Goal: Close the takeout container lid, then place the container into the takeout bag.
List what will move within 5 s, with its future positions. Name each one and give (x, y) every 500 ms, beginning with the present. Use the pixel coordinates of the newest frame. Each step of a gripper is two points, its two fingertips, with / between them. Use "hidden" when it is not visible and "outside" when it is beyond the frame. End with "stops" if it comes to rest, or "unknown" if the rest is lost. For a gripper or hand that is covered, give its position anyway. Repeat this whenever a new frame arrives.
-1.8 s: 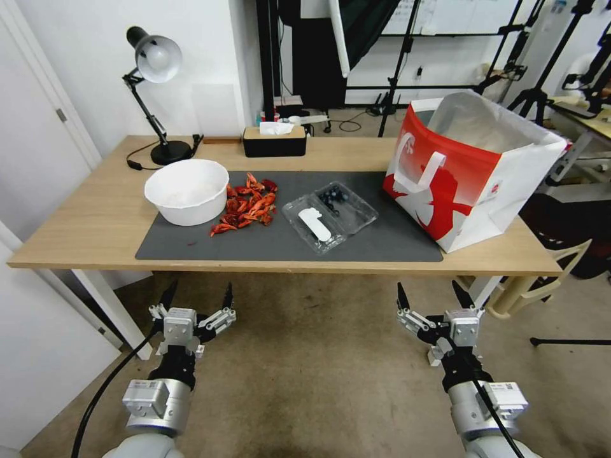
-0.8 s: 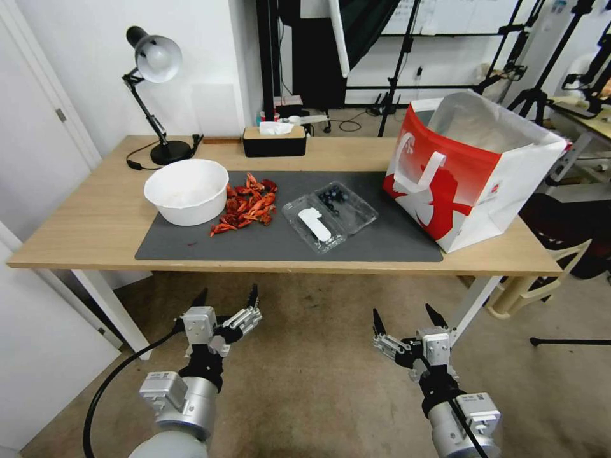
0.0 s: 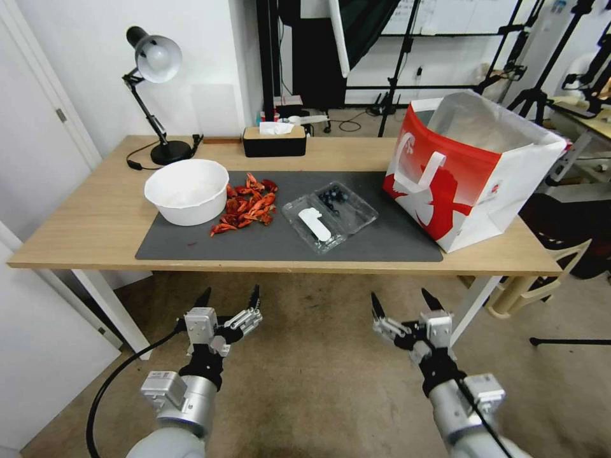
robot's left gripper: (212, 289)/(257, 285) (205, 291)/(251, 287) (200, 296)/(245, 291) (196, 300)/(241, 294) (192, 301)/(238, 294) (192, 302)/(237, 295) (192, 300)/(238, 293) (198, 296)/(243, 290) (211, 293)/(251, 283) (253, 252)/(269, 222) (306, 241)/(329, 213)
robot's right gripper: (420, 289)/(372, 294) (385, 256)/(348, 259) (358, 239)/(323, 241) (346, 238)/(312, 234) (330, 236)/(297, 233) (318, 235)/(284, 232) (358, 235)/(320, 237) (434, 252)/(384, 260) (433, 284)/(383, 290) (413, 289)/(365, 298) (415, 296)/(366, 303)

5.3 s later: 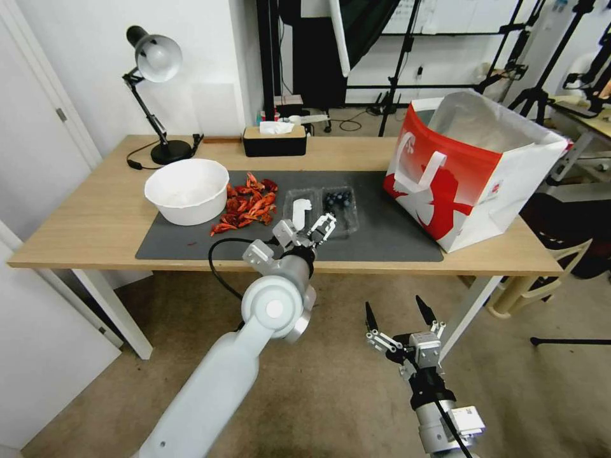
clear plastic blueberry container: (320, 213) (320, 213) (320, 213) (320, 210) (325, 207) (335, 206) (341, 205) stops
robot's left gripper: (311, 239)/(334, 212) (310, 243)/(333, 217) (308, 241)/(330, 214) (309, 234)/(328, 207) (305, 216)/(333, 199) (316, 200)/(349, 191) (339, 196)/(367, 183) (349, 213)/(372, 193) (350, 217)/(362, 208) (352, 217)/(352, 217) (350, 219)/(350, 219)
robot's right gripper: (415, 297)/(367, 304) (415, 298)/(367, 304) (416, 299)/(368, 305) (414, 302)/(366, 308) (413, 304)/(365, 310) (415, 303)/(367, 310) (416, 304)/(367, 310) (415, 306)/(367, 312) (420, 289)/(373, 291) (428, 235)/(402, 220) (398, 208)/(377, 188)

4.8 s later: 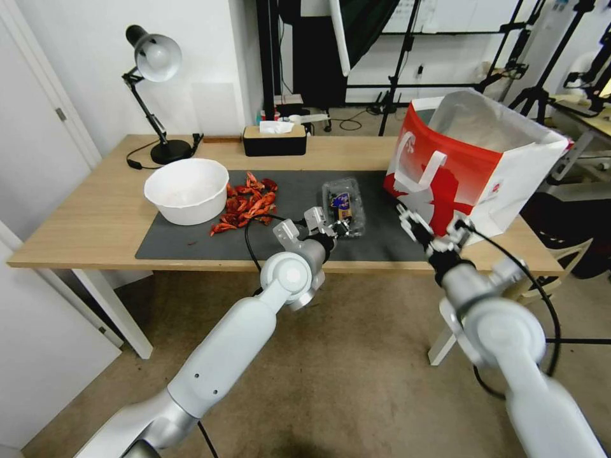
clear plastic blueberry container: (343, 207) (344, 208) (344, 208) (343, 209) (343, 208) (343, 209) (346, 202) (342, 189) (391, 108) (488, 55) hidden
robot's left gripper: (351, 218)/(351, 218) (348, 219)/(348, 219) (347, 220)/(347, 220) (346, 220)/(347, 220) (346, 219)/(346, 219) (340, 217)/(340, 217) (290, 219)/(291, 219) (235, 247)/(260, 248) (205, 281)/(247, 281) (207, 293)/(250, 293) (209, 295)/(251, 295)
robot's right gripper: (414, 217)/(393, 196) (383, 202)/(359, 183) (374, 207)/(347, 191) (364, 217)/(339, 199) (355, 216)/(342, 206) (349, 212)/(349, 212) (344, 202)/(344, 202) (348, 192)/(348, 192) (368, 123)/(368, 123) (532, 46)/(531, 46) (523, 100)/(515, 96)

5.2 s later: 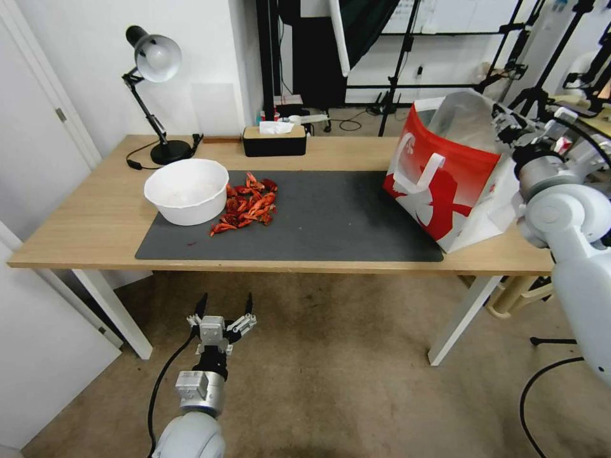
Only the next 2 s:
robot's left gripper: (208, 294)/(250, 293) (211, 287)/(253, 287) (204, 283)/(246, 281) (202, 285)/(245, 282) (203, 290)/(245, 289)
robot's right gripper: (516, 113)/(499, 104) (513, 94)/(473, 84) (472, 162)/(425, 171) (468, 212)/(420, 220) (459, 288)/(413, 289)

